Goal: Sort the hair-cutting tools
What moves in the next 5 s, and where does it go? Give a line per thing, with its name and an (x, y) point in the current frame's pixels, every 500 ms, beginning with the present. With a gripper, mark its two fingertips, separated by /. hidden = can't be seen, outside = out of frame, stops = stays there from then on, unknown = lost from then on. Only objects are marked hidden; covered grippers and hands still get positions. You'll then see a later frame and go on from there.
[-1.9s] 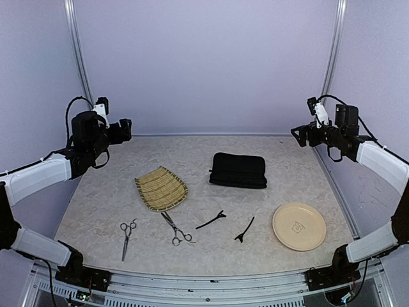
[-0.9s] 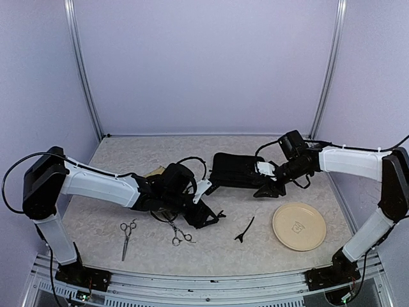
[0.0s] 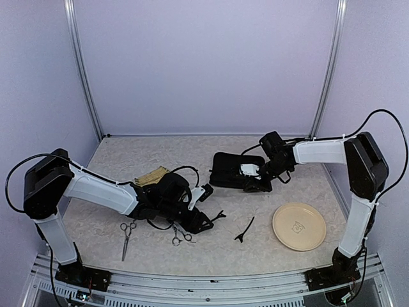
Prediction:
black zippered tool case: (238, 171) (238, 171) (240, 171) (238, 173) (240, 178) (242, 185) stops
black hair clip: (212, 220) (212, 220) (212, 220) (212, 220) (212, 220) (212, 220) (212, 220) (212, 221) (213, 223) (215, 214) (215, 208)
robot's left gripper: (203, 218)/(212, 226) (203, 215)/(212, 223) (202, 214)/(211, 222) (201, 214)/(210, 222) (201, 218)/(210, 227) (204, 220)/(211, 228) (207, 219)/(211, 224) (208, 223)/(209, 224) (209, 224)/(209, 225) (211, 216)/(211, 217) (210, 211)/(210, 211)
robot's right gripper: (245, 190)/(245, 187) (249, 204)/(249, 203) (243, 188)/(243, 173) (242, 192)/(242, 185) (248, 204)/(248, 203) (250, 211)/(249, 206) (248, 211)/(247, 204) (248, 211)/(247, 204) (247, 202)/(246, 195) (240, 197)/(238, 191) (235, 207)/(232, 199)

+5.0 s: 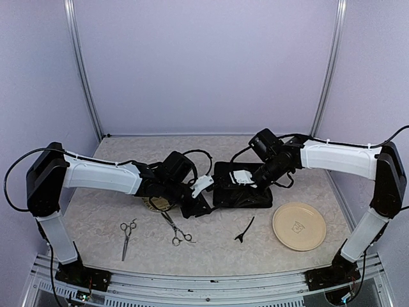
black zippered tool case: (242, 185) (242, 185) (242, 185) (242, 185) (242, 185) (242, 185) (240, 190) (234, 192) stops
black hair clip: (215, 208) (215, 206) (228, 199) (243, 192) (255, 186) (262, 183) (264, 185) (264, 191) (263, 194) (261, 197) (256, 201)
robot's left gripper: (210, 211)/(210, 211) (214, 208)/(214, 209) (214, 208)/(215, 209) (208, 180)/(217, 186) (208, 157)/(219, 158) (215, 165)/(222, 166) (210, 174)/(210, 174) (202, 172)/(202, 172) stops
robot's right gripper: (235, 207)/(232, 198) (233, 208)/(231, 200) (232, 202)/(231, 201) (247, 190)/(247, 190) (272, 182)/(272, 182) (278, 181)/(278, 180) (280, 182)/(280, 182) (279, 186)/(279, 186) (278, 191)/(278, 191) (278, 192)/(278, 191) (274, 197)/(274, 197)

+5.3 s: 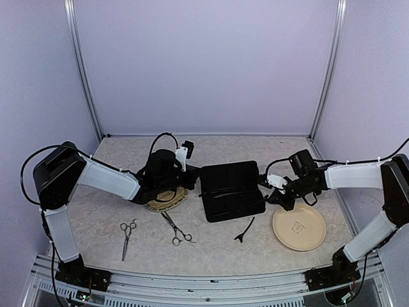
black zippered tool case: (231, 192) (230, 194) (231, 194) (230, 194) (229, 194) (229, 196) (228, 200) (226, 199) (227, 197) (230, 195) (233, 193)
black hair clip: (254, 203) (251, 210) (251, 210) (250, 209) (248, 209) (242, 211) (238, 216) (236, 214) (238, 212) (242, 210) (246, 207)
robot's right gripper: (269, 202)/(269, 201) (266, 211)/(267, 208) (266, 210)/(266, 210) (267, 209)/(267, 209) (263, 210)/(264, 209) (252, 213)/(252, 213) (247, 221)/(247, 220) (245, 217)/(245, 217) (248, 214)/(248, 214) (254, 211)/(254, 210) (261, 207)/(261, 206)

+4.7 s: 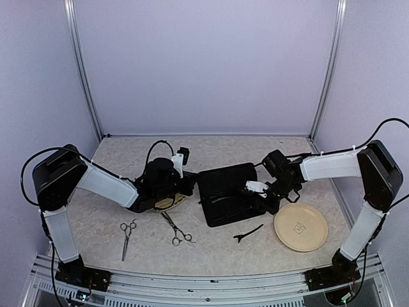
black zippered tool case: (231, 194) (234, 192) (238, 193) (238, 196) (236, 197) (236, 198) (236, 198) (235, 198) (232, 199) (235, 203) (238, 206)
black hair clip: (243, 209) (248, 206) (252, 206) (249, 209) (246, 211) (245, 211) (245, 211) (243, 212) (237, 214) (235, 219) (234, 223)
robot's left gripper: (197, 175)/(197, 175) (202, 173)/(202, 173) (207, 175)/(208, 175) (206, 175)/(207, 175) (202, 178)/(209, 179) (208, 193)/(214, 196) (211, 216)/(212, 217) (213, 220)/(213, 220) stops
robot's right gripper: (257, 210)/(257, 210) (263, 206)/(263, 206) (268, 204)/(268, 204) (264, 207)/(264, 206) (260, 210)/(260, 210) (260, 210)/(261, 210) (261, 210)/(261, 210) (259, 211)/(259, 211) (251, 215)/(251, 215) (248, 222)/(248, 220) (250, 232)/(249, 227)

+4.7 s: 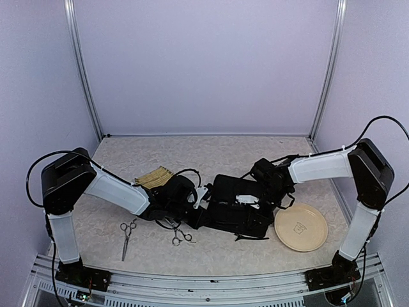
black zippered tool case: (237, 206) (238, 206) (238, 206) (236, 205) (228, 203) (228, 204) (228, 204) (228, 203) (229, 201) (229, 196) (230, 195)
black hair clip: (234, 223) (234, 223) (234, 222) (235, 222) (227, 221) (226, 222) (226, 223) (225, 222) (225, 220) (225, 214) (225, 213)
robot's left gripper: (212, 220)/(212, 220) (212, 220)/(212, 220) (222, 203)/(227, 208) (244, 214)/(247, 221) (241, 215)/(244, 222) (239, 218)/(241, 224) (240, 219)/(241, 222) (238, 217)/(241, 226) (240, 197)/(246, 208) (213, 196)/(221, 204) (230, 226)/(233, 232)
robot's right gripper: (248, 230)/(248, 227) (254, 218)/(255, 211) (265, 190)/(269, 181) (261, 185)/(262, 183) (252, 181)/(252, 180) (249, 181)/(250, 180) (250, 181)/(251, 179) (250, 180)/(250, 178) (249, 178)/(250, 176) (251, 171)/(252, 170) (251, 173)/(252, 169)

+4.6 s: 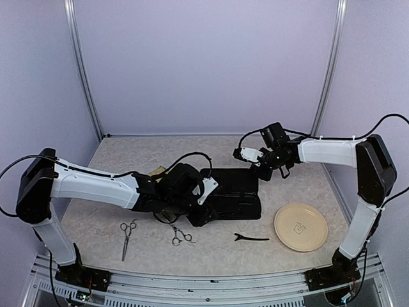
black hair clip: (251, 239) (251, 240) (251, 241) (251, 242) (245, 230) (223, 211) (207, 201) (208, 204) (214, 205) (220, 205) (225, 205)
robot's left gripper: (210, 208)/(217, 217) (230, 231)/(232, 237) (231, 238)/(234, 245) (237, 239)/(238, 242) (229, 232)/(229, 232) (199, 199)/(199, 199) (185, 199)/(185, 199) (185, 203)/(185, 203) (194, 204)/(194, 204) (203, 206)/(203, 206) (209, 206)/(209, 206)

